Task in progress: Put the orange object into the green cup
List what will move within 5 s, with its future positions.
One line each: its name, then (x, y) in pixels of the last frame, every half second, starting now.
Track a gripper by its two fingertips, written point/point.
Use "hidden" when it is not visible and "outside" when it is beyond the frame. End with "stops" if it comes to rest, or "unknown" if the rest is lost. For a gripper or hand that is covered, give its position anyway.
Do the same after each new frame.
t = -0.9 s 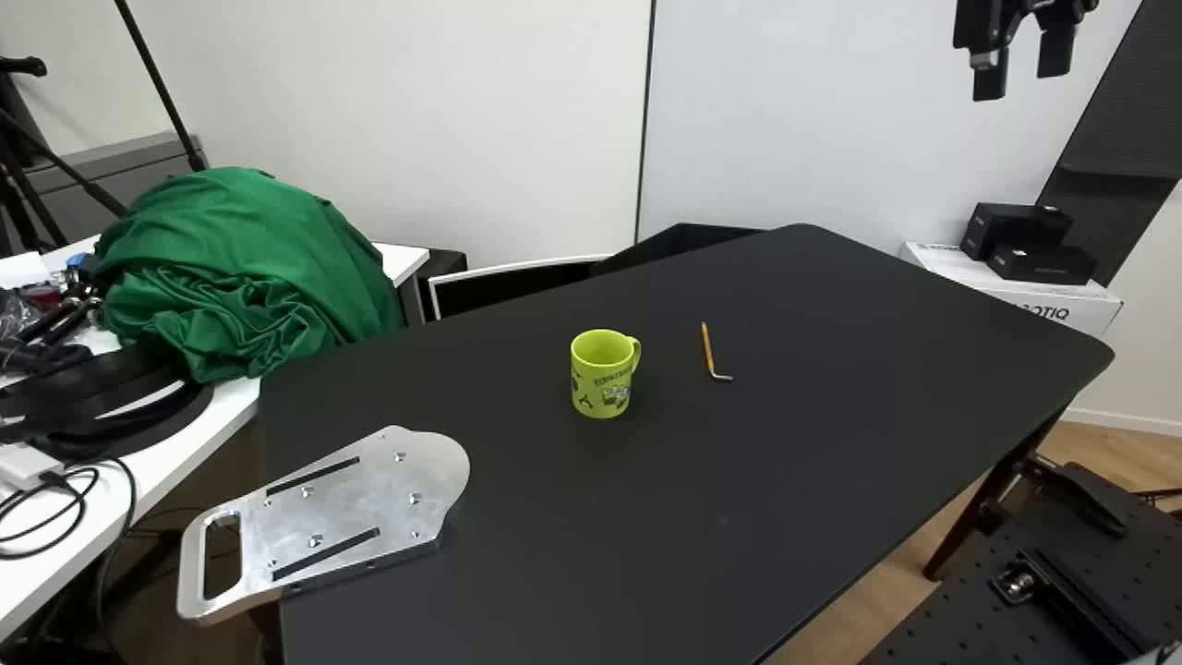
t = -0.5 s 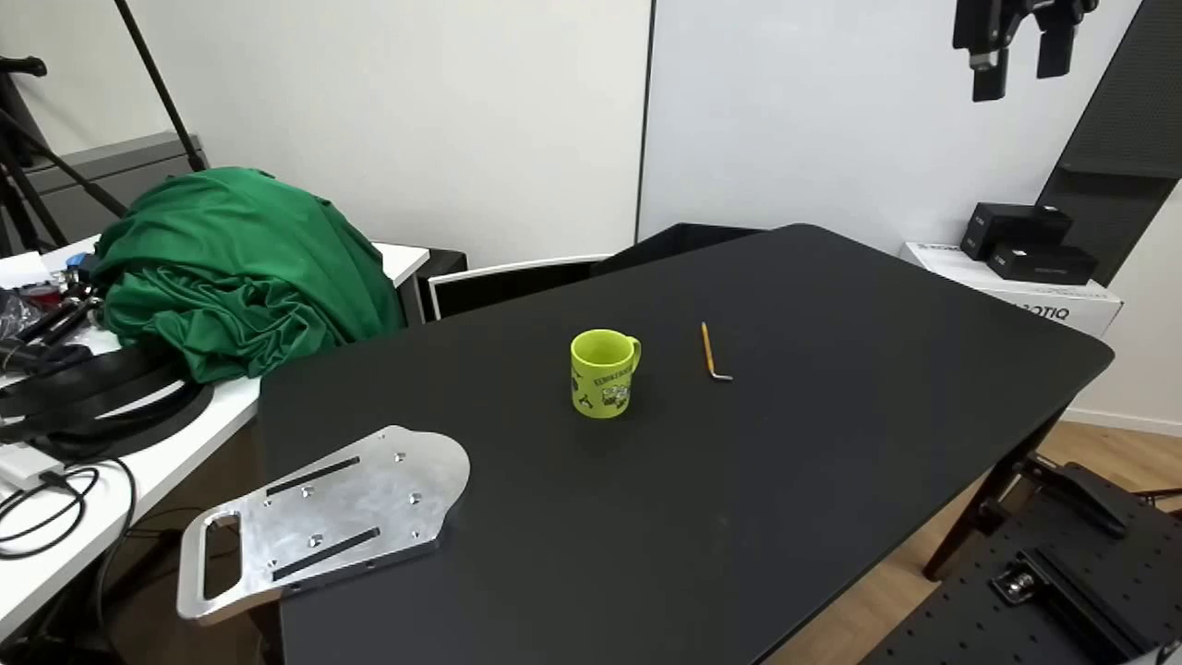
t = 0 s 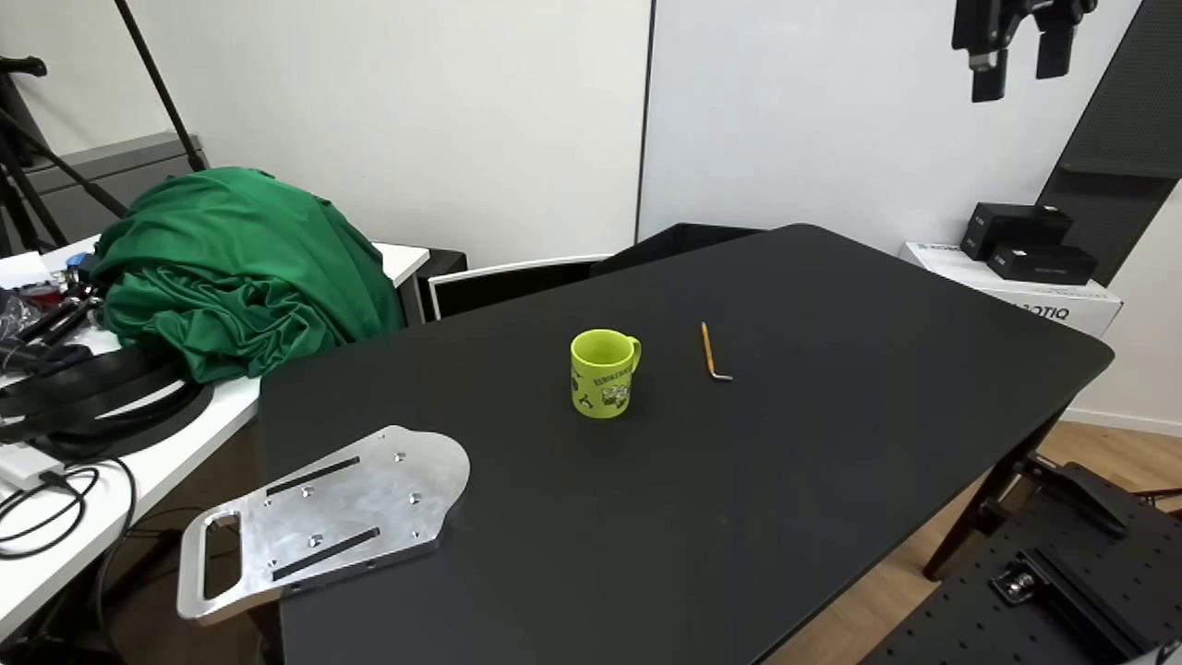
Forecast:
gripper: (1047, 75)/(988, 97) (972, 91)/(915, 108) (882, 122)/(823, 124) (798, 156)/(740, 151) (757, 198)/(699, 196) (755, 215)/(696, 213) (755, 217)/(697, 215) (754, 278)/(697, 279) (751, 325)/(695, 327) (755, 345)/(699, 344) (757, 353)/(703, 350)

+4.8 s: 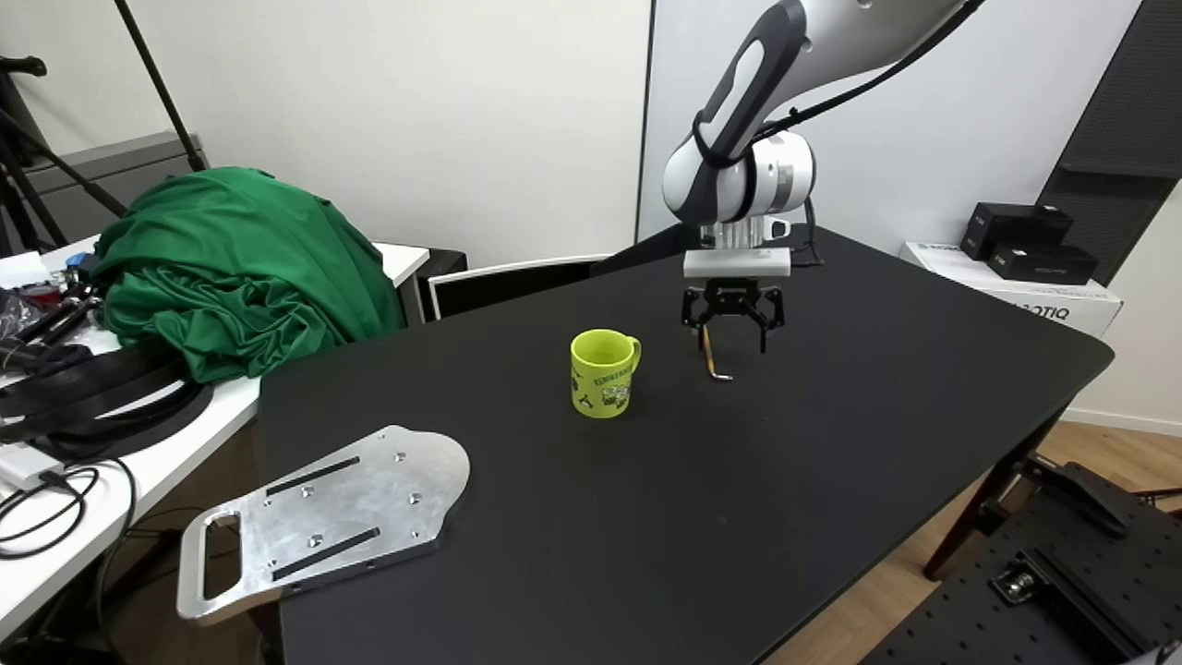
orange hex key: (711, 355) (711, 355) (711, 355) (720, 353) (718, 321) (705, 300) (687, 288) (635, 273) (599, 270) (595, 297) (598, 327)
gripper: (760, 350)/(704, 348) (751, 359)/(699, 355) (723, 360)/(698, 357) (719, 359)/(714, 359) (725, 331)/(720, 330) (716, 305)/(710, 305) (694, 285)/(687, 285) (631, 263)/(625, 263) (595, 257)/(589, 257) (591, 285)/(585, 284) (592, 314)/(587, 314)

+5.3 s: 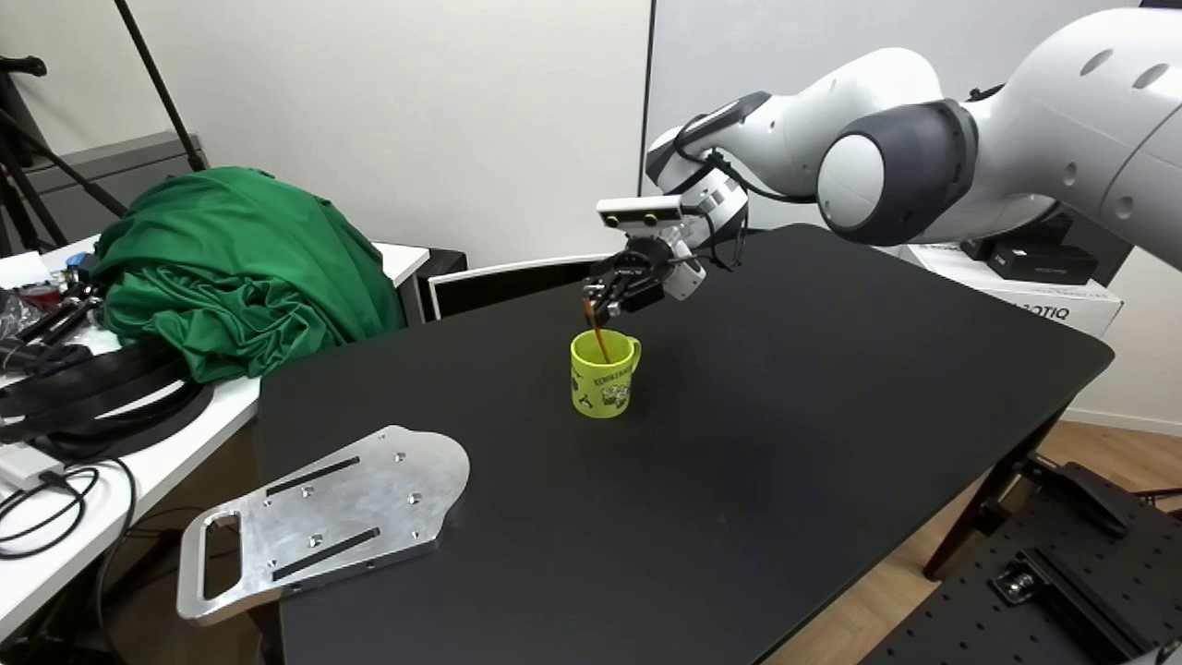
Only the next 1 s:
orange hex key: (600, 344) (589, 366) (585, 364)
gripper: (596, 325)/(590, 325) (616, 329)/(586, 327) (622, 291)/(568, 285)

